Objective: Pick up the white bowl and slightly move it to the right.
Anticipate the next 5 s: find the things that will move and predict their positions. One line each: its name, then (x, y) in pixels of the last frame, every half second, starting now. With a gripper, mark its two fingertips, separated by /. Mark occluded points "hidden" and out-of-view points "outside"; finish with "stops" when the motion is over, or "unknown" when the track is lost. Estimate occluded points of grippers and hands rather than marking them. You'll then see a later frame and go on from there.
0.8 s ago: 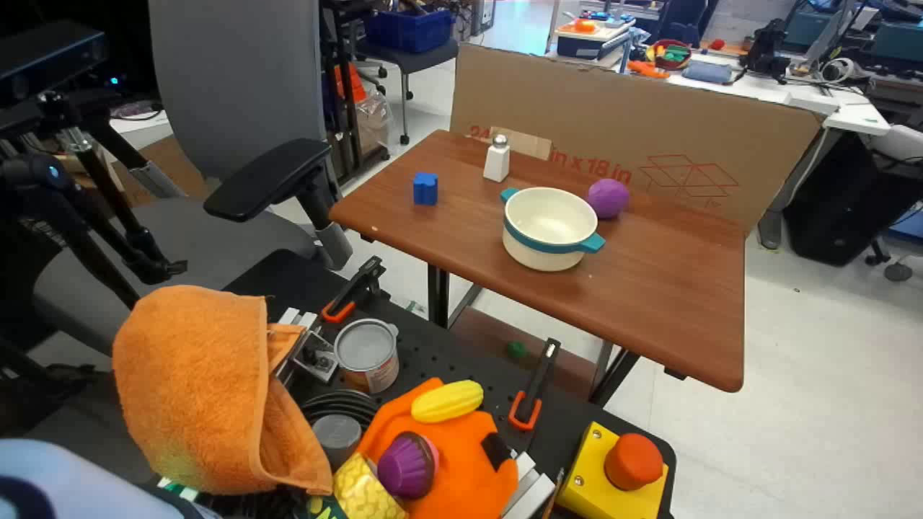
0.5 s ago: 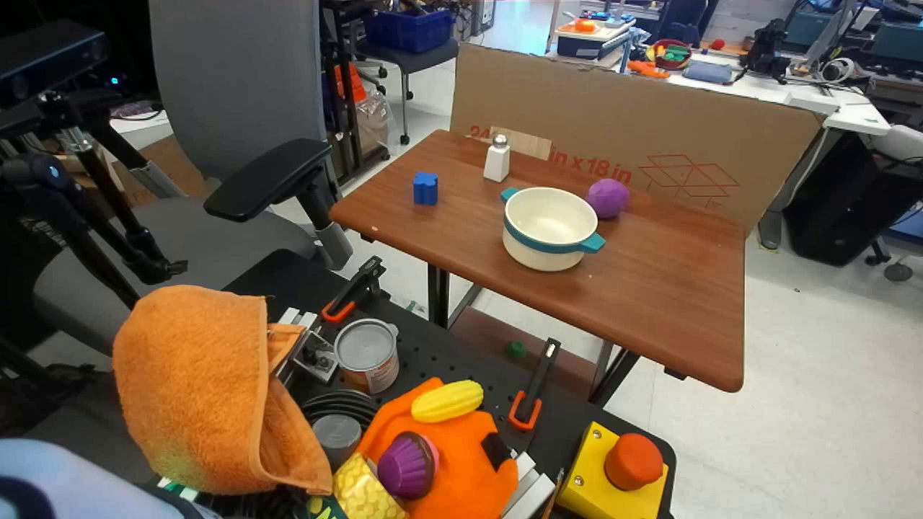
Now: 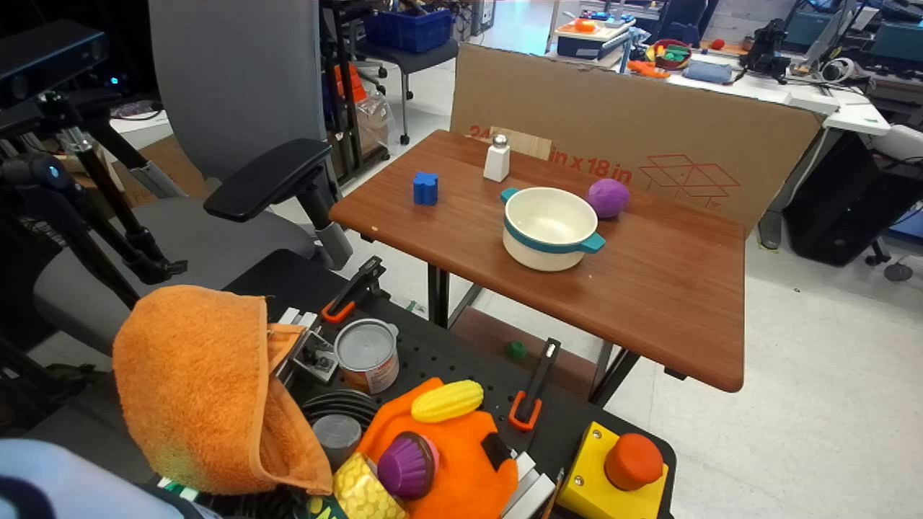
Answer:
white bowl with teal handles: (551, 228) (551, 228) (551, 228) (551, 228) (551, 228) (551, 228) (550, 223) (548, 213) (583, 205) (675, 203) (749, 212)
gripper: outside outside (766, 13)/outside (675, 129)/(596, 108) (630, 178)/(563, 160) (628, 214)/(564, 201) (610, 233)/(570, 225) (587, 229)/(581, 228) (598, 208)/(594, 207) (707, 178)/(701, 177) (815, 251)/(807, 248)

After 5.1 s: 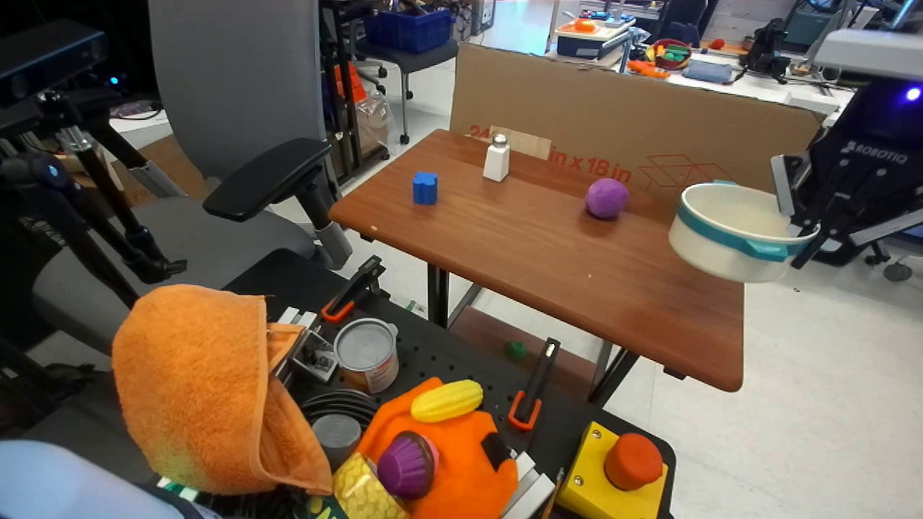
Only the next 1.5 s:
white bowl with teal handles: (738, 232) (717, 254) (704, 267) (704, 267)
gripper: (797, 269)/(790, 267) (749, 301)/(744, 298) (769, 301)/(736, 287) (835, 207)/(743, 189)

